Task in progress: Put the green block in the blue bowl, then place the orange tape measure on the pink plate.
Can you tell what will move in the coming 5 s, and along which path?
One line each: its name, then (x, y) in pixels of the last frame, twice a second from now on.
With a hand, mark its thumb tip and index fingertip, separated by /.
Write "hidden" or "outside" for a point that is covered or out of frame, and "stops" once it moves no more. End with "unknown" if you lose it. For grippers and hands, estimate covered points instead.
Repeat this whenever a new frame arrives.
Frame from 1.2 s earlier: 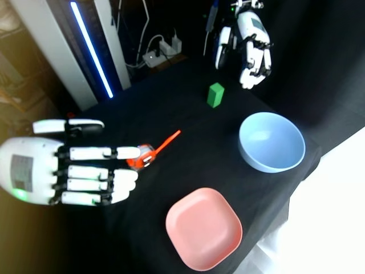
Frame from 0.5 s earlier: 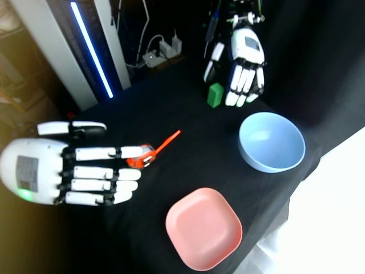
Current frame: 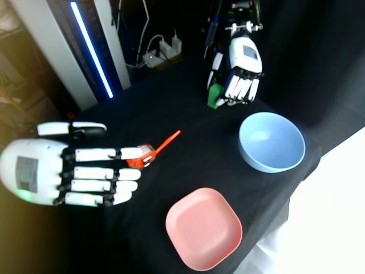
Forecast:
green block: (215, 96) (235, 113) (254, 131) (264, 141) (266, 146) stops
left hand: (105, 128)/(141, 152) (107, 130)/(143, 154) (108, 132)/(144, 155) (110, 130)/(146, 154) (111, 126)/(148, 151) (128, 123)/(169, 136) (127, 132)/(164, 144) (125, 140)/(160, 152) (129, 149)/(163, 163) (154, 158)/(199, 187) (179, 168)/(235, 211)
right hand: (208, 88)/(218, 104) (229, 104)/(239, 122) (249, 120)/(260, 140) (246, 117)/(266, 138) (226, 101)/(262, 122) (197, 67)/(234, 86) (197, 67)/(235, 85) (197, 67)/(236, 85) (197, 67)/(237, 84) (197, 68)/(236, 86) (196, 69)/(235, 88)

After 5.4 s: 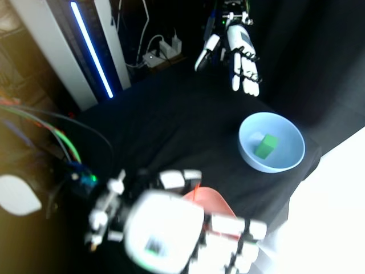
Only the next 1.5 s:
left hand: (200, 175)/(264, 230) (154, 130)/(198, 172) (109, 85)/(132, 113) (73, 49)/(79, 66)
right hand: (196, 70)/(235, 90) (197, 49)/(249, 66) (199, 29)/(263, 42) (200, 13)/(274, 23)

